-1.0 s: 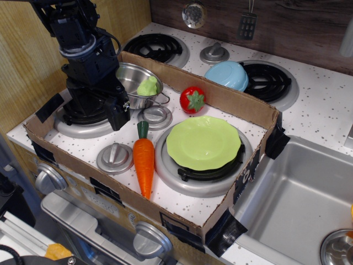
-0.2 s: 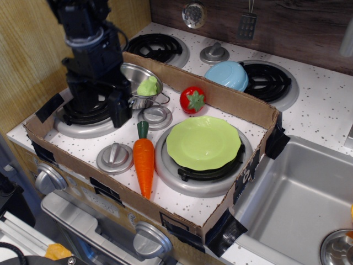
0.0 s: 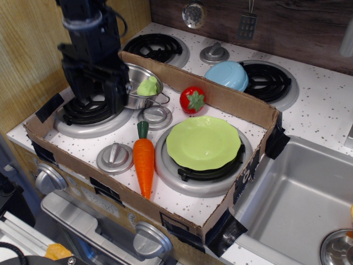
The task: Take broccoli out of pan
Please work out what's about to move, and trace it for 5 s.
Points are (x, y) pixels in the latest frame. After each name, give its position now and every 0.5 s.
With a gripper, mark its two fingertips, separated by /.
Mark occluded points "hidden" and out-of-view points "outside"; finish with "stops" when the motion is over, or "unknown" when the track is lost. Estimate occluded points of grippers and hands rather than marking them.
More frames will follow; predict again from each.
green toy broccoli: (148, 87) (148, 87) (148, 87) (148, 87) (148, 87) (148, 87) (147, 86) (146, 86) (141, 83) (140, 67) (168, 71)
black robot gripper: (82, 99)/(115, 113) (93, 66)/(123, 81) (112, 55)/(140, 70) (123, 59)/(149, 74) (126, 64)/(152, 82) (134, 70)/(158, 89) (129, 71)/(153, 88) (125, 81)/(149, 95) (128, 89)/(143, 96) (127, 73)/(143, 84) (152, 80)/(174, 89)

